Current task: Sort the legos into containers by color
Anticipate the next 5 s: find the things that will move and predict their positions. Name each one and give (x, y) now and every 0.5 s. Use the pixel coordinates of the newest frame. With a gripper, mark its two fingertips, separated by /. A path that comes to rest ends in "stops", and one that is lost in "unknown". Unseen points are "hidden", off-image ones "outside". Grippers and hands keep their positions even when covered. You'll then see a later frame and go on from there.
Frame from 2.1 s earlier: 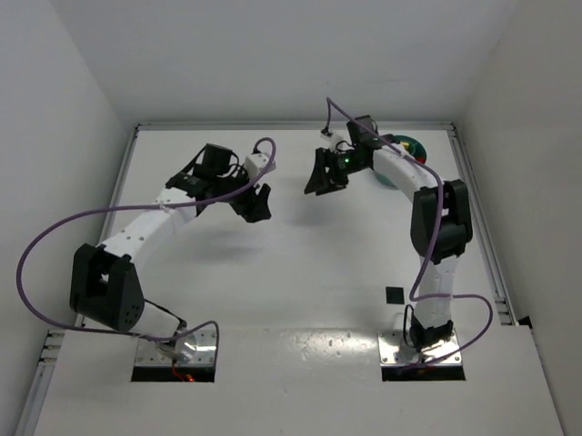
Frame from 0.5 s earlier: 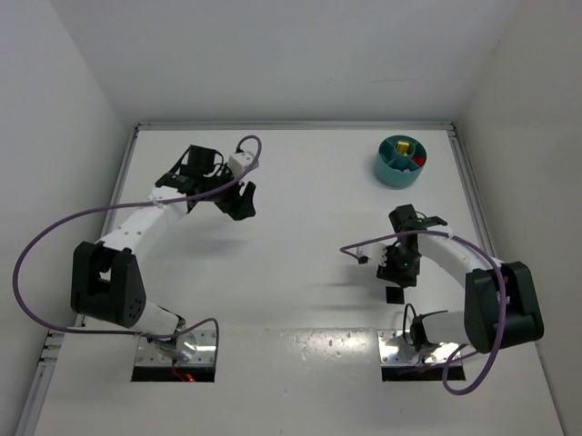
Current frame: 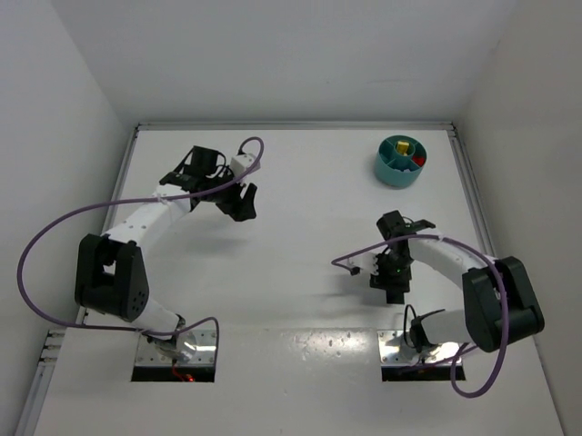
black square lego plate: (395, 295) (394, 294) (379, 282) (324, 241) (309, 230) stops
robot's left gripper: (243, 203)/(255, 215) (242, 203)/(255, 215) (239, 203)/(252, 214) (232, 200)/(245, 210) (233, 196)/(247, 205) (274, 206)/(287, 219) (302, 222)/(316, 235) (297, 221)/(314, 236) (299, 222)/(317, 239) (304, 223)/(316, 235) (308, 227)/(318, 237)
robot's right gripper: (394, 293)/(393, 280) (395, 300)/(394, 286) (377, 282)/(376, 271) (311, 230)/(316, 220) (311, 204)/(324, 193) (364, 188)/(385, 186) (384, 179)/(406, 183) (384, 182)/(404, 187) stops

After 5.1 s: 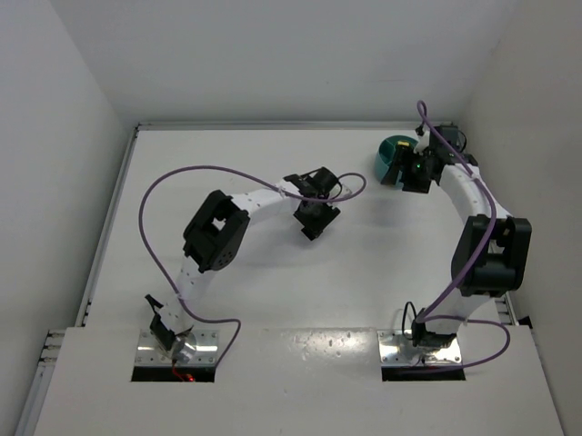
robot's left gripper: (308, 227)/(318, 237) (306, 236)/(308, 238) (304, 228)/(316, 239) (299, 238)/(314, 254) (302, 236)/(317, 252) (307, 237)/(317, 248) (307, 238)/(317, 248) (302, 236)/(313, 246) (309, 221)/(320, 231) stops
robot's right gripper: (383, 182)/(402, 188) (358, 200)/(371, 208) (348, 208)/(360, 215) (360, 201)/(376, 210) (366, 198)/(382, 209) (370, 197)/(386, 208) (368, 196)/(384, 208) (355, 204)/(365, 215) (335, 211)/(342, 219) (318, 218)/(325, 227) (314, 226)/(316, 228)

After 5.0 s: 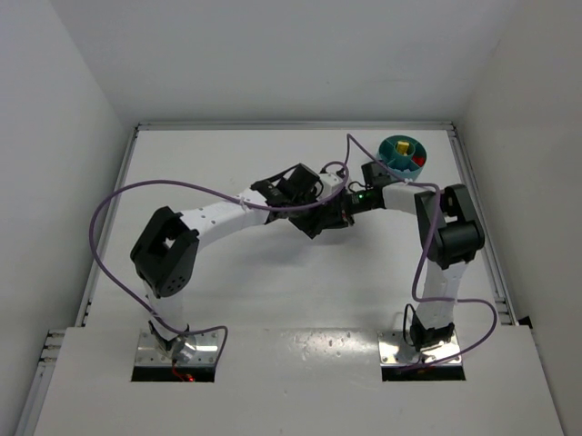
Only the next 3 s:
black square lego plate: (313, 228) (312, 230) (342, 146) (373, 144) (394, 141) (396, 144) (392, 151)
robot's left gripper: (309, 221)/(320, 231) (300, 216)/(319, 234) (254, 178)/(282, 192) (250, 184)/(277, 197) (245, 187)/(274, 197) (245, 189)/(273, 199) (240, 188)/(268, 197)
robot's right gripper: (314, 226)/(316, 228) (318, 220)/(318, 220) (342, 148)/(343, 148) (374, 139)/(374, 139) (393, 143)/(393, 143) (389, 152)/(392, 152) (379, 141)/(396, 142)

